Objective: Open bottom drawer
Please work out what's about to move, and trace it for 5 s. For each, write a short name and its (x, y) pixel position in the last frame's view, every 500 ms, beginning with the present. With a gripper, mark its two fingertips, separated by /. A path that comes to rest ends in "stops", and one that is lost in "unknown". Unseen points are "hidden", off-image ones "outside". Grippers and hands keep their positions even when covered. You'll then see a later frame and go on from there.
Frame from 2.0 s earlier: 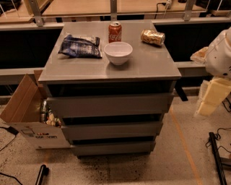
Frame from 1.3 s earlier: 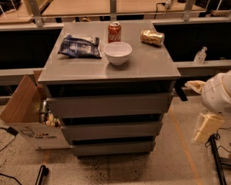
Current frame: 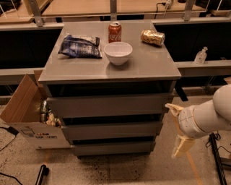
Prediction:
robot gripper with yellow fingers: (165, 105)/(173, 157) (161, 113)/(169, 162) (151, 130)/(161, 175) (150, 131)/(159, 175) (147, 132)/(154, 172) (143, 136)/(148, 171) (140, 139)/(145, 172) (136, 140)/(141, 172) (134, 142)/(139, 173) (134, 142)/(139, 172) (135, 141)/(138, 170)

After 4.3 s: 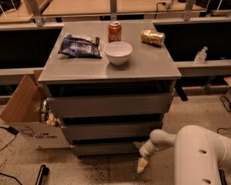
grey drawer: (113, 147) (113, 147) (113, 147) (113, 148) (114, 150) (114, 154) (114, 157) stops
robot gripper with yellow fingers: (134, 143)/(138, 173) (135, 141)/(139, 171) (136, 140)/(137, 168) (135, 140)/(136, 163) (135, 146)/(135, 162) (134, 153)/(137, 169) (131, 159)/(140, 184) (133, 153)/(143, 183) (133, 153)/(140, 175) (132, 155)/(134, 162) (131, 156)/(132, 158)

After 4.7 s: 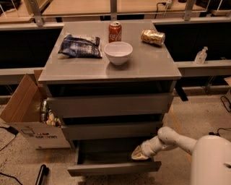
robot gripper with yellow fingers: (132, 156)/(132, 158) (131, 156)/(131, 158) (130, 157)/(130, 159) (128, 158)/(129, 160) (127, 160)/(129, 162) (124, 162)/(126, 164) (122, 163)/(123, 165) (121, 163)/(122, 165) (120, 161)/(121, 163) (119, 164)/(120, 166) (118, 166)/(119, 169)

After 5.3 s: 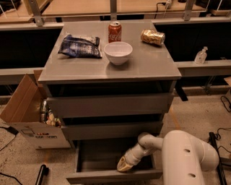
robot gripper with yellow fingers: (117, 168)/(118, 171) (117, 171)/(118, 174) (119, 171)/(120, 173) (120, 169)/(121, 171) (118, 166)/(119, 169) (116, 164)/(117, 166) (113, 163)/(114, 165) (114, 168)/(115, 171) (115, 174)/(116, 177) (118, 171)/(119, 174) (121, 169)/(122, 172)

